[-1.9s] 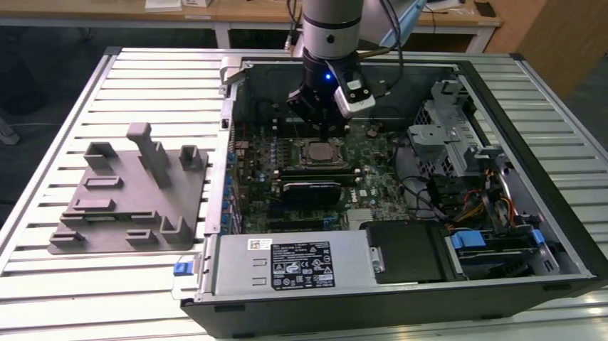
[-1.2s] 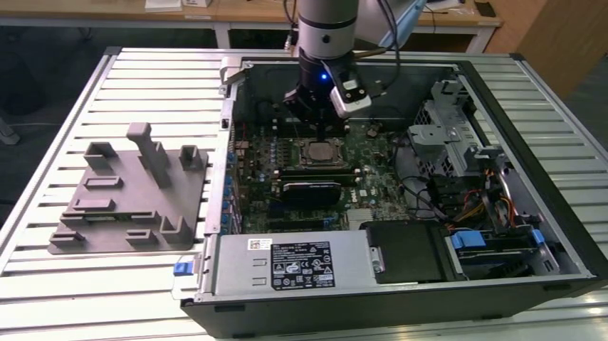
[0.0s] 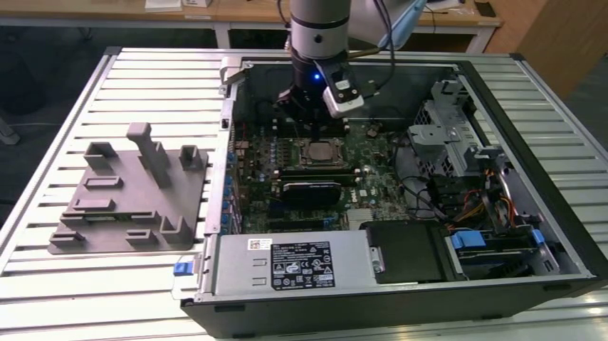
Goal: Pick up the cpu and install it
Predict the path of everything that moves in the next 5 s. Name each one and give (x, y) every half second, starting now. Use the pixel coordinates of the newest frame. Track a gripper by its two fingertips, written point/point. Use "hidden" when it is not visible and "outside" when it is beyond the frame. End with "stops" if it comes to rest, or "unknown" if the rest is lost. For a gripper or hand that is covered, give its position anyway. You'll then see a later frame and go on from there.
metal CPU socket lever: (316, 134) (314, 132) (312, 131) (310, 130) (307, 129) (304, 128) (301, 128) stops
gripper: (314, 142)/(314, 142) (311, 142)/(311, 142) (307, 142)/(307, 142) (304, 142)/(303, 142) (301, 142)/(300, 142) (298, 142)/(297, 142) (295, 142)/(295, 142) (294, 142)/(293, 142) (292, 142)/(292, 142) stops

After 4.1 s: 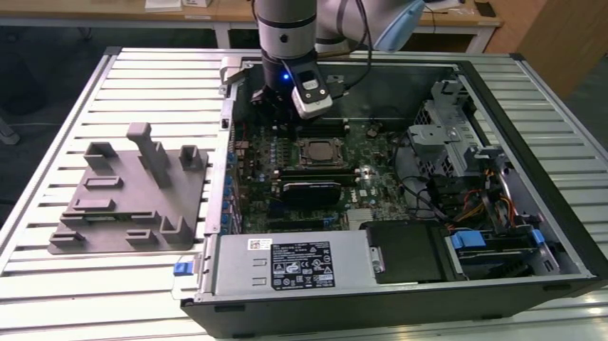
gripper: (292, 142)/(291, 142) (291, 140)/(290, 140) (289, 139)/(289, 139) (289, 139)/(289, 139) (287, 139)/(287, 139) (284, 139)/(284, 139) (283, 137)/(283, 137) (283, 132)/(283, 132) (283, 129)/(283, 129) (283, 126)/(283, 126) (283, 122)/(282, 122)

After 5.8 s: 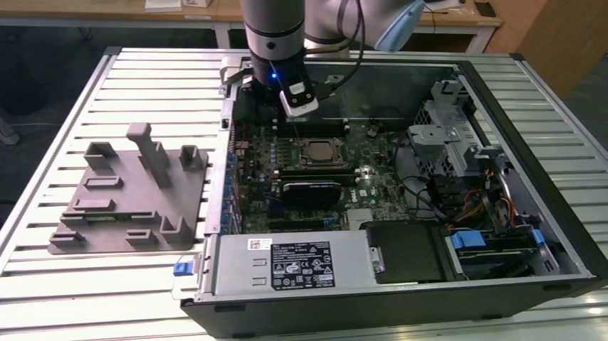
metal CPU socket lever: (295, 129) (296, 129) (298, 128) (307, 130) (315, 133) stops
gripper: (283, 120)/(282, 120) (285, 120)/(285, 120) (290, 120)/(289, 120) (299, 120)/(299, 120) (305, 120)/(305, 120) (310, 120)/(310, 120) (312, 120)/(312, 120) (312, 120)/(312, 120) (313, 121)/(312, 121) (314, 122)/(314, 122) (316, 125)/(315, 125)

